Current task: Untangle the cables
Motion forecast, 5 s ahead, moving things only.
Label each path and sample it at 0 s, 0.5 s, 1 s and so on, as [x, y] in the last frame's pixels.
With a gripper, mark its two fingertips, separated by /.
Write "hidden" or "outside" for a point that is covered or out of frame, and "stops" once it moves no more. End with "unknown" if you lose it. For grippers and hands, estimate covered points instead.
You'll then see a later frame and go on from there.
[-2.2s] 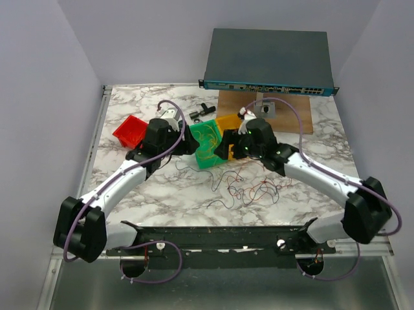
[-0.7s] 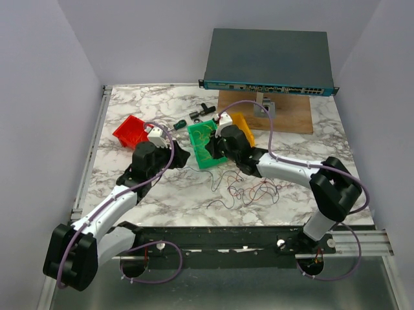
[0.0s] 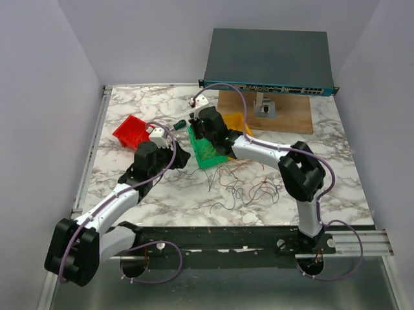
thin dark cable: [222, 181] [222, 181] [222, 180] [221, 181] [221, 181] [222, 182] [224, 184] [226, 185] [227, 187] stops
thin yellow cable: [208, 147] [206, 143] [204, 140] [205, 139] [206, 138] [206, 139] stops
robot's left gripper: [177, 152]/[189, 153] [179, 156]/[190, 157] [179, 156]/[190, 157] [178, 155]/[189, 156] [187, 150]/[198, 151] [197, 137]/[210, 138] [204, 138]/[210, 138] [205, 139]/[205, 139] [203, 137]/[207, 137] [196, 131]/[208, 131] [205, 162]/[216, 155]
robot's right gripper: [192, 126]/[192, 125] [198, 131]/[198, 131] [202, 137]/[202, 137] [200, 133]/[211, 130] [220, 162]/[233, 158] [215, 168]/[229, 163] [210, 171]/[217, 169] [227, 169]/[227, 169] [235, 174]/[235, 174] stops

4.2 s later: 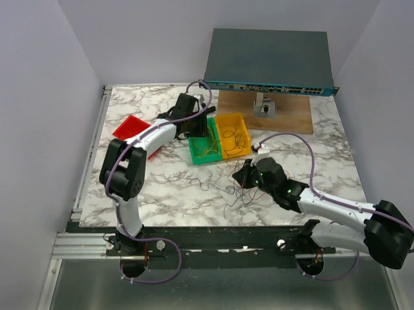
thin dark cable: [228, 187] [229, 188] [229, 189] [230, 190] [231, 190] [232, 191] [233, 192] [234, 193] [235, 194] stops
robot's left gripper: [199, 135]/[208, 135] [196, 141]/[209, 140] [211, 160]/[222, 152] [217, 161]/[227, 153] [224, 166]/[229, 162] [217, 154]/[217, 154] [199, 129]/[199, 129] [202, 139]/[202, 139] [203, 147]/[207, 146] [196, 135]/[213, 133] [206, 154]/[225, 162]
robot's right gripper: [234, 174]/[234, 174] [233, 175]/[233, 175] [232, 174]/[232, 174] [232, 174]/[232, 174] [231, 174]/[231, 174] [233, 173]/[233, 173] [237, 176]/[237, 176] [241, 172]/[241, 172] [241, 174]/[242, 174] [232, 174]/[248, 173] [254, 170]/[276, 175]

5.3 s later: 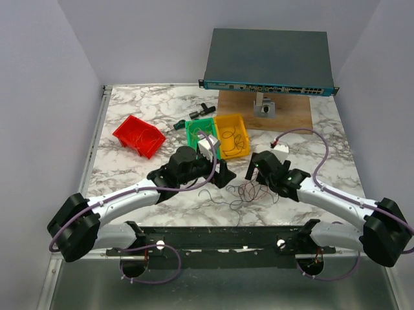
thin red-orange cable: [257, 187] [258, 186] [258, 186] [257, 185] [254, 171] [248, 163] [246, 165] [243, 167] [225, 162] [221, 161] [218, 159]
thin dark cable: [236, 195] [236, 195] [236, 195] [236, 195] [235, 192] [232, 191] [232, 191] [231, 191] [222, 193] stops
thin dark cable: [249, 197] [249, 197] [249, 197] [249, 197] [247, 193] [243, 190] [242, 191] [242, 191] [230, 190] [228, 190] [227, 191]
robot's left gripper: [220, 161]/[236, 174] [229, 169]/[241, 185] [233, 170]/[243, 184] [234, 172]/[243, 185] [226, 171]/[235, 188] [229, 142]/[241, 161] [244, 142]/[257, 158] [258, 137]/[258, 137] [237, 128]/[237, 128] [236, 132]/[236, 132] [229, 127]/[230, 127]
robot's right gripper: [249, 171]/[271, 176] [243, 154]/[264, 159] [256, 161]/[274, 166] [263, 164]/[263, 164] [257, 125]/[257, 125] [244, 129]/[244, 129] [242, 132]/[242, 132] [242, 134]/[247, 132] [248, 152]/[262, 152] [235, 172]/[249, 173] [238, 186]/[250, 187]

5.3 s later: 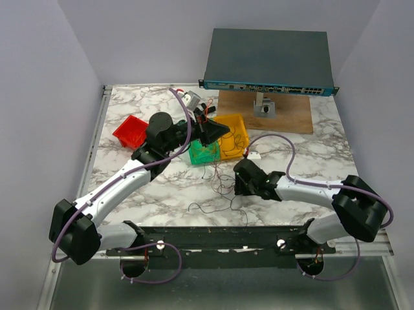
thin red-orange cable: [216, 156] [197, 152] [162, 157] [160, 161] [169, 171] [177, 181] [181, 183] [183, 185] stops
thin dark cable: [219, 196] [241, 190] [309, 157] [295, 143] [263, 122] [234, 100] [232, 124] [231, 132] [230, 136] stops
thin dark cable: [226, 191] [216, 188] [196, 179] [179, 182] [176, 185] [177, 186] stops
robot's left gripper: [229, 127]/[229, 127] [185, 120]/[185, 120] [141, 130]/[141, 130] [159, 131]/[159, 131] [175, 148]/[175, 148] [185, 160]/[185, 160] [190, 164]/[190, 164] [191, 165]/[191, 165] [193, 167]/[193, 167] stops
robot's right gripper: [236, 188]/[246, 188] [262, 172]/[262, 172] [341, 139]/[342, 139] [309, 128]/[309, 128] [274, 84]/[274, 84] [248, 65]/[248, 65] [248, 93]/[248, 93] [244, 116]/[244, 116] [235, 117]/[235, 117] [236, 133]/[236, 133] [234, 128]/[239, 128]

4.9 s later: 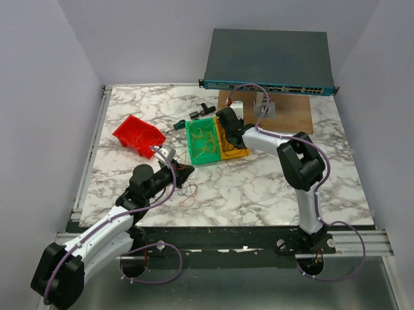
thin red-orange cable: [184, 185] [184, 185] [186, 183] [202, 186] [207, 180] [210, 176] [211, 176] [200, 159] [181, 152] [161, 149] [149, 125]
thin dark cable: [178, 188] [178, 188] [179, 189] [219, 201] [230, 204] [230, 204] [230, 203] [234, 197] [241, 194] [248, 191] [251, 189]
robot's left gripper: [194, 167]/[194, 167] [194, 167]/[194, 167] [198, 168]/[198, 168] [214, 152]/[214, 152] [226, 157]/[226, 157] [230, 151]/[230, 151] [232, 149]/[232, 149] [221, 137]/[221, 137] [147, 123]/[147, 123] [149, 129]/[149, 129] [151, 108]/[151, 108]
robot's right gripper: [236, 132]/[237, 132] [233, 120]/[246, 121] [229, 160]/[243, 158] [214, 178]/[226, 169] [219, 180]/[227, 168] [222, 182]/[226, 174] [216, 182]/[219, 175] [219, 170]/[219, 170] [278, 167]/[279, 167] [278, 168]/[279, 169] [267, 165]/[283, 171]

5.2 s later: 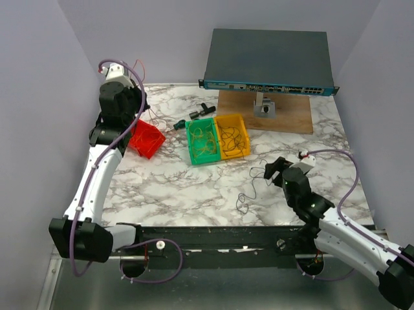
thin red-orange cable: [146, 110] [134, 119] [135, 125] [138, 129] [140, 131] [142, 133] [143, 134] [143, 137] [144, 141] [150, 144] [152, 145]
robot's left gripper: [144, 93]/[144, 93] [130, 99]/[130, 99] [132, 113]/[132, 113] [125, 121]/[125, 121] [137, 148]/[138, 147] [131, 147]/[140, 141] [123, 146]/[141, 134] [126, 157]/[144, 144] [117, 164]/[140, 159] [124, 167]/[148, 166] [139, 130]/[163, 125]

